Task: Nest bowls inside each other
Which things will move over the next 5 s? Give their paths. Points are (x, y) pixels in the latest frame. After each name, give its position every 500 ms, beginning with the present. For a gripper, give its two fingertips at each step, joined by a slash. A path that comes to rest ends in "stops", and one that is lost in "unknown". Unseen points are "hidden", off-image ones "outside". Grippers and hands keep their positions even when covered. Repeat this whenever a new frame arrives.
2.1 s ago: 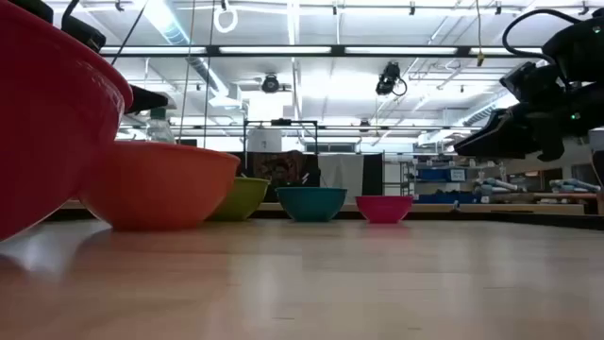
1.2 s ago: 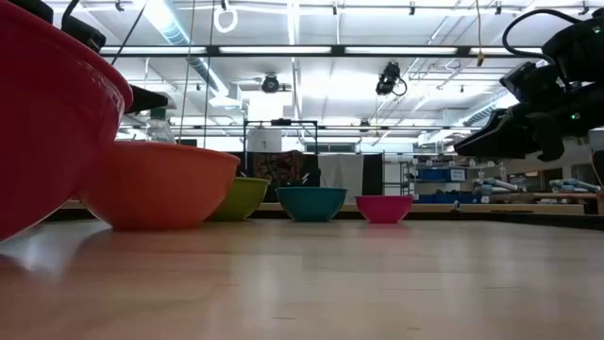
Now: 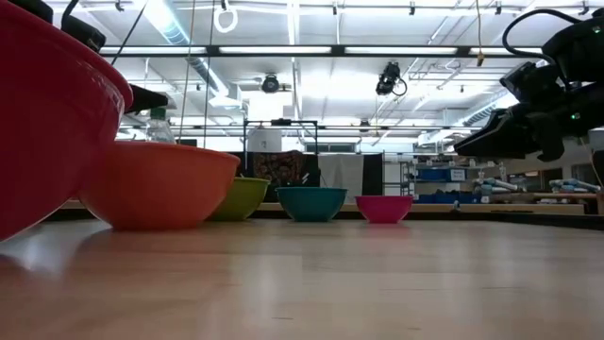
orange bowl: (154, 183) (154, 183) (154, 183) (154, 183) (154, 183) (154, 183) (158, 183) (166, 182) (182, 151) (142, 87) (87, 17)
robot's left gripper: (162, 97)/(161, 96) (155, 38)/(151, 22) (144, 15)/outside (145, 23)/(139, 6) outside (132, 47)/(131, 3) (136, 55)/(138, 12) (138, 48)/(138, 3) (145, 22)/outside outside outside
robot's right gripper: (458, 154)/(454, 151) (457, 152)/(454, 149) (443, 58)/(442, 69) (355, 10)/(355, 30) outside/(263, 15) (227, 121)/(248, 145) (225, 170)/(252, 189) (230, 175)/(249, 187) (249, 175)/(251, 177) (203, 54)/(205, 58) outside

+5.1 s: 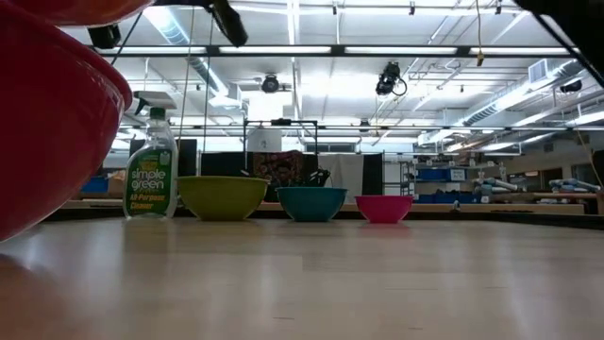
large red bowl: (49, 121) (55, 122) (65, 123) stops
orange bowl: (75, 3) (62, 66) hidden hidden hidden hidden hidden hidden hidden hidden hidden
lime green bowl: (222, 197) (222, 197) (222, 197) (222, 197) (222, 197) (222, 197) (222, 197) (223, 197) (231, 196) stops
robot's left gripper: outside outside outside outside (160, 2)/outside (179, 46)/(186, 6) (186, 67)/(199, 31) (190, 70)/(202, 33) (194, 46)/(200, 4) (190, 27)/outside (188, 31)/outside
robot's right gripper: outside/(127, 1) (62, 68)/(67, 74) (59, 53)/(85, 87) (166, 87)/(183, 99) (242, 137)/(260, 142) (263, 148)/(276, 153) (259, 169)/(270, 174) (243, 179)/(250, 176) (241, 185)/(245, 184) (227, 156)/(232, 156) (259, 163)/(270, 165)

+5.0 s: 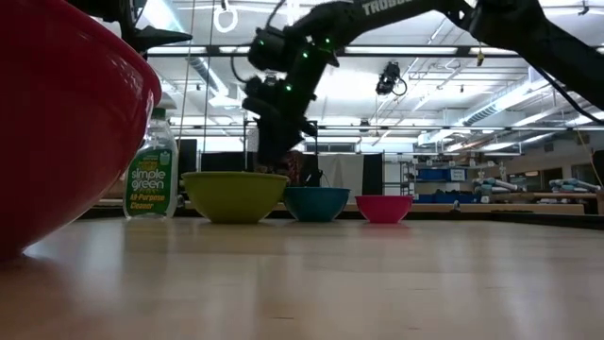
lime green bowl: (234, 196) (234, 196) (234, 196) (232, 196) (230, 195) (229, 193) (231, 189) (230, 149) (221, 84) (194, 34) (199, 48)
robot's left gripper: (188, 31)/outside (188, 35)/outside (188, 36)/outside (188, 34)/outside (188, 32)/outside (188, 27)/outside (187, 23)/outside (184, 15)/outside outside outside (157, 39)/outside
robot's right gripper: (259, 163)/(270, 165) (266, 168)/(276, 170) (259, 182)/(264, 181) (254, 179)/(254, 179) (256, 147)/(258, 148) (280, 167)/(295, 171) (277, 204)/(290, 206) (272, 183)/(273, 184) (270, 90)/(271, 92) (264, 71)/(266, 73) (271, 78)/(273, 80)

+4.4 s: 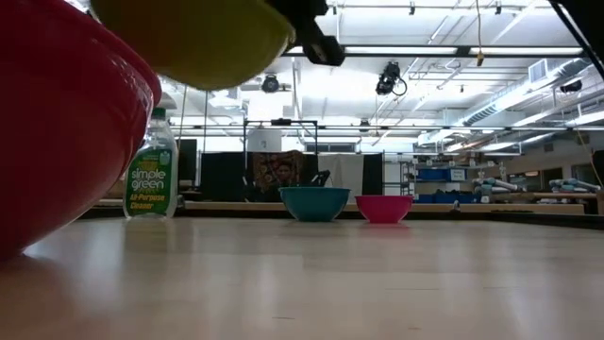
lime green bowl: (193, 31) (198, 45) (197, 52) (171, 31) (135, 12) (71, 2) hidden hidden hidden hidden hidden
robot's left gripper: outside (150, 35)/outside (146, 65)/(164, 35) (159, 57)/(160, 55) (111, 42)/(111, 40) (18, 10)/(18, 7) outside outside (24, 49)/outside (33, 98)/outside (36, 116)/outside
robot's right gripper: (255, 64)/(257, 66) (271, 78)/(273, 80) (271, 75)/(273, 77) (227, 45)/(241, 60) (208, 16)/(238, 55) outside outside outside outside outside outside/(338, 10)

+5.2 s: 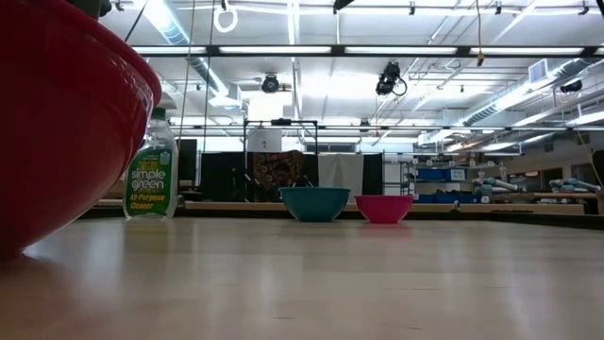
teal bowl: (314, 203) (314, 203) (314, 203) (314, 203) (314, 203) (314, 203) (314, 203) (322, 203) (336, 202) (343, 201) (344, 201)
robot's left gripper: (33, 123)/outside (38, 117)/outside (50, 88)/outside (47, 115)/outside (71, 65)/(27, 59) (148, 15)/outside (182, 51)/(188, 37) (192, 48)/(199, 28) (191, 47)/(198, 27) (187, 55)/(199, 28) (176, 64)/(195, 20)
robot's right gripper: outside/(336, 9) outside/(330, 3) outside outside outside/(318, 19) (305, 129)/(320, 139) (319, 152)/(332, 157) (325, 204)/(335, 204) (315, 166)/(319, 179) (347, 163)/(354, 167) (371, 200)/(376, 203)

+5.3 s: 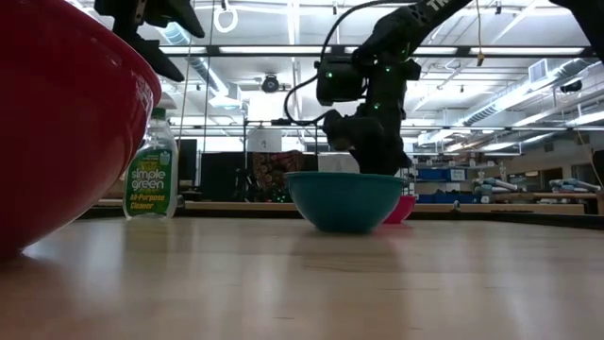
teal bowl: (344, 200) (298, 148) (279, 139) (263, 133) (257, 101) (184, 37) hidden hidden hidden hidden hidden
robot's left gripper: (183, 74)/(204, 31) (203, 102)/(229, 67) (208, 118)/(234, 89) (220, 126)/(227, 119) (227, 119)/(228, 117) (192, 78)/(193, 76) outside outside outside outside (87, 40)/(88, 5)
robot's right gripper: (371, 206)/(373, 208) (332, 164)/(333, 165) (311, 138)/(312, 140) (301, 136)/(305, 138) (269, 106)/(289, 126) (290, 31)/(310, 61) outside/(330, 27) (294, 15)/(314, 47) (295, 20)/(316, 52) (326, 65)/(346, 84) (365, 152)/(386, 156)

